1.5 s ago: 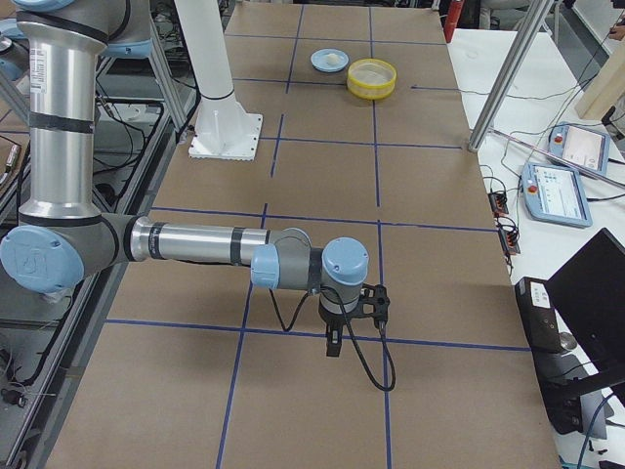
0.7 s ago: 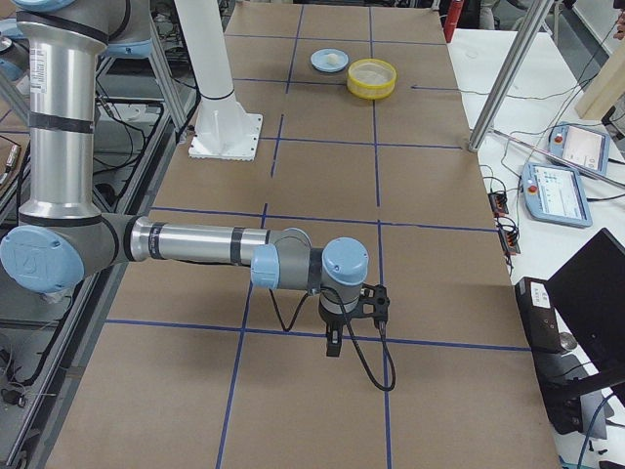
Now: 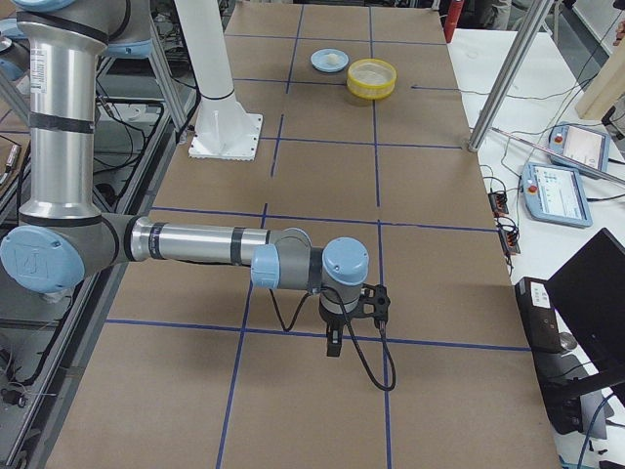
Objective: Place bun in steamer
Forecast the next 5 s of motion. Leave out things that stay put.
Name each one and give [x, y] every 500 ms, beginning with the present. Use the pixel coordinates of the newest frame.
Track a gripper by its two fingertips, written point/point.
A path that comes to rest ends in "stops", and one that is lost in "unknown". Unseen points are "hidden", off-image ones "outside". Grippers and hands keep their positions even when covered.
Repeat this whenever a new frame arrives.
white bun: [331, 60] [331, 60] [331, 60] [331, 60] [331, 60] [331, 60] [331, 60] [332, 56] [333, 48] [334, 41] [353, 30]
robot's left gripper: outside/[346, 6] [341, 25]/[341, 34] [337, 48]/[338, 58] [334, 55]/[334, 65] [331, 59]/[330, 69] [330, 59]/[328, 69] [330, 60]/[328, 69] [329, 65]/[328, 67] [329, 63]/[329, 64] [332, 46]/[332, 47] [349, 36]/[349, 37]

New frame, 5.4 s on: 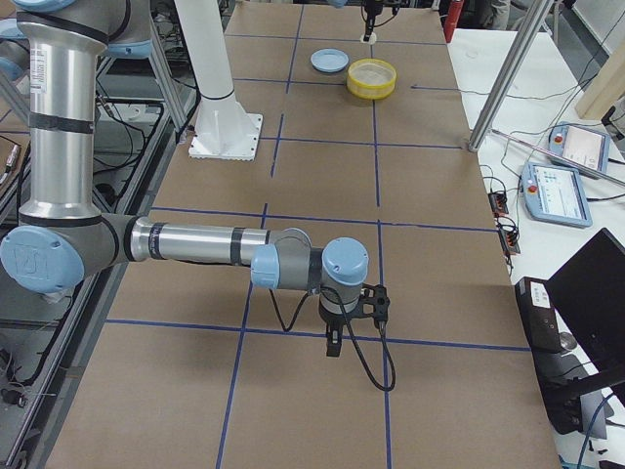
white bun: [368, 38] [374, 54] [373, 67] [371, 74] stops
robot's left gripper: [364, 44]/[364, 45] [370, 62]/[370, 64] [369, 75]/[369, 76] [369, 78]/[368, 81] [370, 74]/[368, 83] [378, 55]/[375, 66] [386, 12]/[381, 22] outside/[362, 0] outside/[342, 2] stops

